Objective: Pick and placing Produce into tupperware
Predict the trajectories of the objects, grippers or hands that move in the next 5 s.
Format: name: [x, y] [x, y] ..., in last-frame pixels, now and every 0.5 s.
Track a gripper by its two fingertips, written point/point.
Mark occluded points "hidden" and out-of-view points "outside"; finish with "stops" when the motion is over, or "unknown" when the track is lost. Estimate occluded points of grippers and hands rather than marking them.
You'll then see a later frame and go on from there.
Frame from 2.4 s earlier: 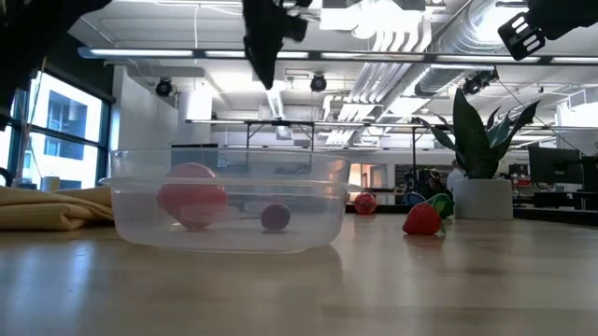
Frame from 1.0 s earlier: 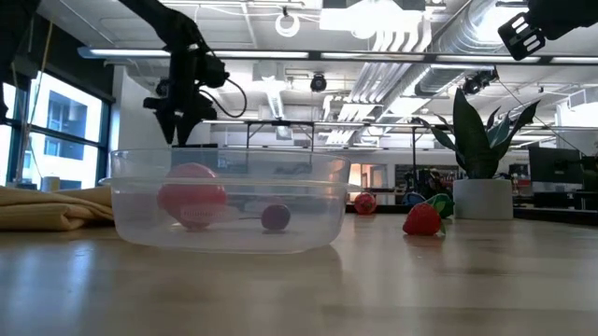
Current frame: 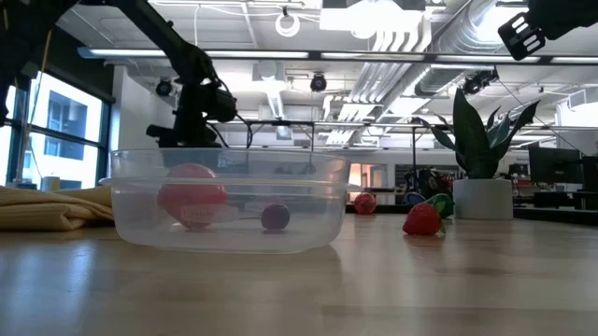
robot's left gripper: [170, 174]/[182, 178] [150, 190]/[165, 194] [155, 192]/[168, 195] [168, 194]/[184, 196] [177, 196]/[196, 196] [173, 185]/[189, 185] [172, 185]/[187, 185] [146, 181]/[162, 184] [142, 183]/[157, 185] [140, 189]/[157, 190] [135, 188]/[157, 190]

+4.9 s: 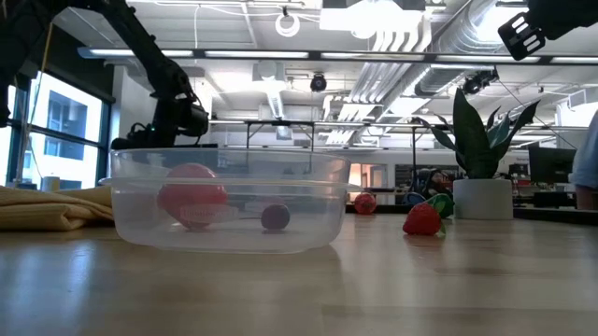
robot's left gripper: [137, 188]/[159, 190] [137, 189]/[158, 190] [142, 189]/[160, 188] [144, 191]/[159, 190] [143, 193]/[157, 193] [148, 187]/[161, 190] [152, 182]/[157, 184] [151, 176]/[160, 179] [161, 187]/[174, 190] [156, 180]/[170, 183] [148, 187]/[159, 190]

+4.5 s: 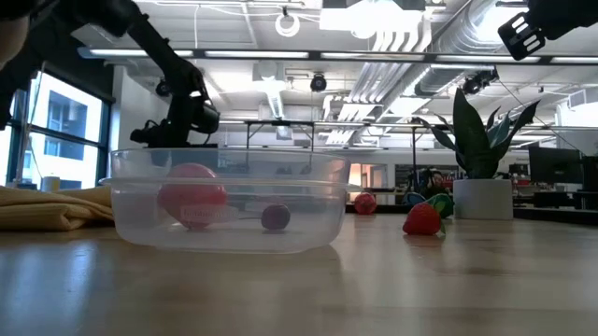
robot's left gripper: [156, 180]/[170, 183] [148, 187]/[159, 190] [149, 185]/[161, 188] [170, 166]/[186, 167] [151, 140]/[166, 146] [147, 161]/[161, 169] [144, 172]/[158, 180] [150, 181]/[164, 188] [174, 181]/[189, 185] [165, 172]/[179, 177] [170, 164]/[184, 169]

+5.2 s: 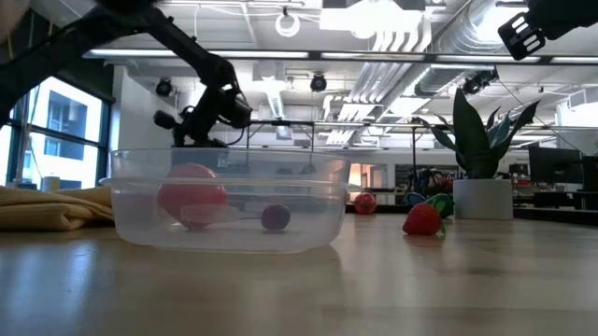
robot's left gripper: [170, 162]/[177, 165] [162, 166]/[167, 168] [153, 173]/[157, 175] [154, 182]/[157, 183] [175, 190]/[178, 191] [180, 170]/[183, 171] [180, 162]/[185, 162] [163, 157]/[167, 159] [154, 162]/[155, 163] [163, 177]/[163, 177] [160, 184]/[160, 184]

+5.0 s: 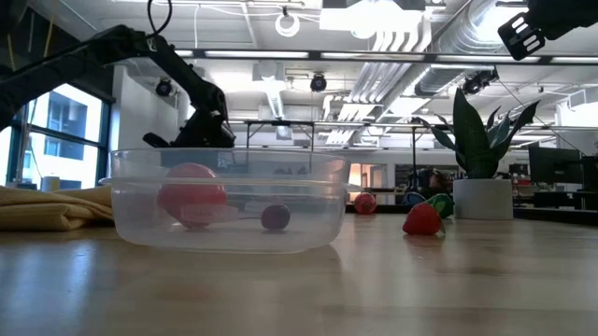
robot's left gripper: [160, 184]/[160, 184] [156, 192]/[156, 192] [153, 194]/[153, 194] [149, 193]/[149, 193] [152, 185]/[152, 185] [144, 184]/[144, 184] [143, 184]/[143, 184] [141, 191]/[141, 191] [153, 186]/[153, 186] [205, 174]/[205, 174] [243, 162]/[243, 162]

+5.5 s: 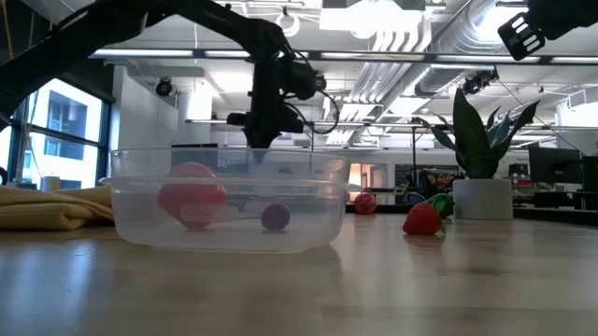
small red fruit: [274, 206] [274, 206] [274, 206] [274, 206] [274, 206] [274, 206] [274, 206] [274, 206] [274, 206] [274, 206] [265, 186]
robot's left gripper: [258, 162]/[258, 162] [274, 161]/[274, 161] [272, 161]/[272, 161] [260, 167]/[260, 167] [270, 168]/[266, 167] [270, 189]/[263, 188] [272, 197]/[267, 198] [270, 210]/[265, 211] [272, 209]/[267, 210] [266, 210]/[259, 209] [263, 186]/[253, 179]

